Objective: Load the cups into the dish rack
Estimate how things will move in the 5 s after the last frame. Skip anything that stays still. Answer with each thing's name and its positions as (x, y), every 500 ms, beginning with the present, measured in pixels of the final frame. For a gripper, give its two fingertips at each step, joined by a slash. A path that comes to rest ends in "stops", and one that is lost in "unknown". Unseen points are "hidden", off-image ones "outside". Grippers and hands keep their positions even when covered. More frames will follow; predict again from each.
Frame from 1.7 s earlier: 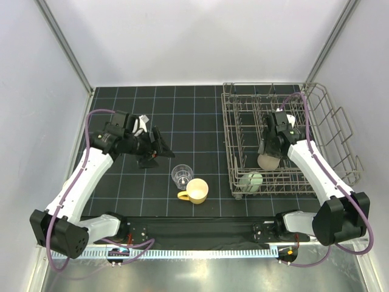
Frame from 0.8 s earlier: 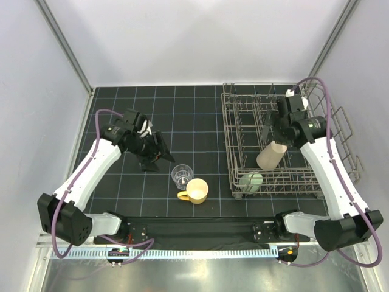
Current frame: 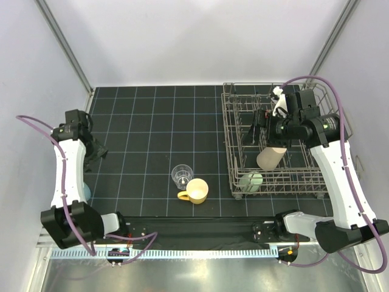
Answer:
light blue mug: (79, 191) (79, 191) (79, 191) hidden hidden (106, 167) (154, 132) (208, 94) (213, 95) (217, 98) (219, 97)
robot's left gripper: (91, 169)/(102, 159) (80, 173)/(87, 168) (78, 183)/(86, 177) (79, 184)/(86, 179) (87, 183)/(88, 183) (105, 164)/(106, 164) (171, 110)/(171, 110) (201, 84)/(201, 84) (204, 87)/(204, 86) (212, 92)/(212, 92) (211, 88)/(211, 88)
robot's right gripper: (245, 142)/(266, 144) (239, 146)/(259, 146) (238, 148)/(258, 147) (238, 148)/(258, 146) (238, 147)/(259, 146) (238, 146)/(258, 144) (235, 148)/(253, 147) (224, 142)/(235, 140) (214, 124)/(222, 125) (211, 116)/(214, 117) (212, 113)/(213, 113)

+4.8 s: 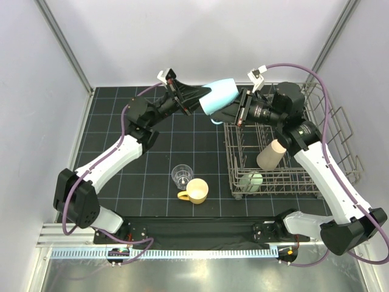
beige tumbler: (271, 155) (271, 155) (271, 155) (271, 155) (271, 155) (271, 155) (271, 155) (271, 155) (271, 155) (272, 159) (274, 163)
light blue mug: (219, 98) (219, 96) (227, 106) (247, 101) (254, 102) (243, 108) (238, 110) (237, 114) (236, 118) (237, 125) (237, 129)
pale green cup: (250, 182) (250, 182) (250, 182) (250, 182) (250, 182) (250, 182) (250, 182) (250, 182) (250, 182) (255, 189) (260, 194)
robot's left gripper: (212, 90)/(212, 90) (214, 95)/(208, 87) (175, 112)/(172, 97) (163, 147)/(169, 135) (155, 154)/(164, 143) (155, 152)/(164, 142) (153, 152)/(161, 142) (154, 152)/(162, 142) (153, 153)/(163, 141) (153, 155)/(162, 142) (157, 155)/(165, 141)
robot's right gripper: (212, 115)/(213, 116) (212, 113)/(213, 113) (222, 122)/(223, 122) (244, 114)/(246, 114) (255, 115)/(257, 115) (242, 120)/(244, 120) (237, 122)/(239, 122) (236, 126)/(238, 126) (235, 131)/(237, 131) (228, 134)/(242, 136) (228, 142)/(242, 144)

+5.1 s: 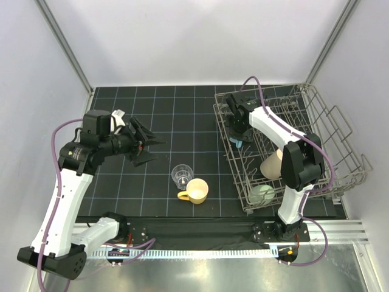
beige tumbler: (274, 164) (273, 155) (262, 153) stops
light blue mug: (237, 130) (240, 122) (230, 119) stops
clear glass: (182, 176) (182, 176) (182, 176) (182, 176) (182, 176) (182, 176) (182, 176) (182, 176) (182, 164) (189, 114) (203, 100)
wire dish rack: (289, 147) (290, 140) (279, 139) stops
pale green cup: (261, 195) (255, 183) (242, 181) stops
robot's left gripper: (157, 155)/(165, 141) (158, 152)/(166, 138) (160, 151)/(167, 137) (161, 147)/(169, 134) (160, 153)/(171, 144) (165, 163)/(179, 159) (169, 169)/(181, 167) (170, 179)/(175, 179) (173, 171)/(173, 171) (187, 119)/(187, 119) (200, 108)/(200, 108)
robot's right gripper: (229, 143)/(243, 144) (230, 133)/(243, 135) (218, 121)/(232, 127) (221, 117)/(236, 122) (226, 116)/(245, 118) (239, 130)/(258, 135) (236, 124)/(254, 129) (237, 127)/(254, 131) (238, 128)/(255, 132) (221, 124)/(232, 125) (214, 108)/(218, 107)

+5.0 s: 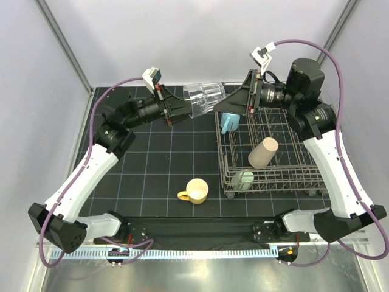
clear glass: (204, 99) (203, 98) (203, 99) (222, 104) (284, 115) (310, 124) (304, 136) (299, 140) (297, 143) stops
robot's left gripper: (200, 108)/(200, 108) (200, 107)/(200, 107) (201, 107)/(200, 106) (181, 114)/(182, 99) (161, 136)/(174, 127) (145, 142)/(164, 143) (136, 139)/(159, 144) (138, 138)/(161, 142) (142, 137)/(164, 139) (156, 141)/(173, 140) (173, 166)/(189, 169)
robot's right gripper: (214, 107)/(217, 106) (210, 99)/(211, 100) (208, 96)/(207, 98) (216, 97)/(222, 101) (288, 110)/(302, 120) (307, 117)/(322, 126) (301, 131)/(315, 139) (294, 136)/(307, 142) (291, 138)/(307, 146) (288, 120)/(310, 130) (240, 132)/(261, 135)

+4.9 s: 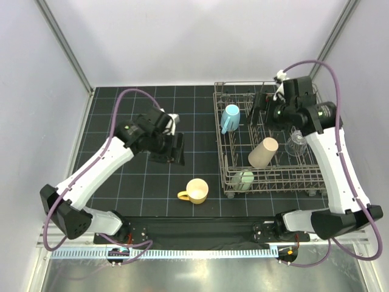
yellow mug: (195, 191) (195, 191) (196, 189) (195, 183) (199, 128) (199, 95) (196, 73) (200, 75) (197, 72) (235, 72) (264, 83)
robot's left gripper: (167, 162)/(184, 164) (180, 177)/(193, 181) (188, 186)/(193, 188) (188, 182)/(189, 183) (189, 131)/(190, 131) (193, 100)/(194, 99) (193, 77)/(193, 76) (198, 79)/(198, 78) (192, 85)/(190, 74) (147, 112)/(152, 95) (130, 138)/(146, 127)
robot's right gripper: (247, 123)/(269, 127) (240, 135)/(260, 137) (242, 138)/(262, 140) (242, 136)/(263, 138) (233, 124)/(250, 123) (217, 115)/(222, 111) (203, 101)/(206, 98) (190, 97)/(192, 96) (190, 94)/(191, 94) (224, 86)/(226, 87) (272, 100)/(274, 101)

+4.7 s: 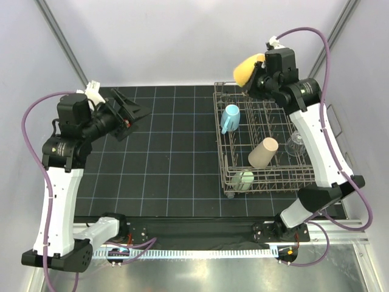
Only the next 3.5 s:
yellow mug: (250, 72) (273, 90) (273, 98) (270, 103) (269, 109) (270, 111) stops
robot's left gripper: (139, 125)/(150, 110) (126, 141)/(144, 131) (127, 139)/(145, 130) (127, 138)/(146, 129) (127, 137)/(145, 127) (129, 138)/(146, 127) (138, 142)/(152, 130) (166, 146)/(182, 135)
robot's right gripper: (245, 89)/(247, 89) (277, 105)/(279, 105) (270, 111)/(272, 111) (269, 114)/(271, 114) (265, 121)/(267, 122) (258, 119)/(271, 122) (256, 106)/(272, 110) (252, 121)/(276, 123)

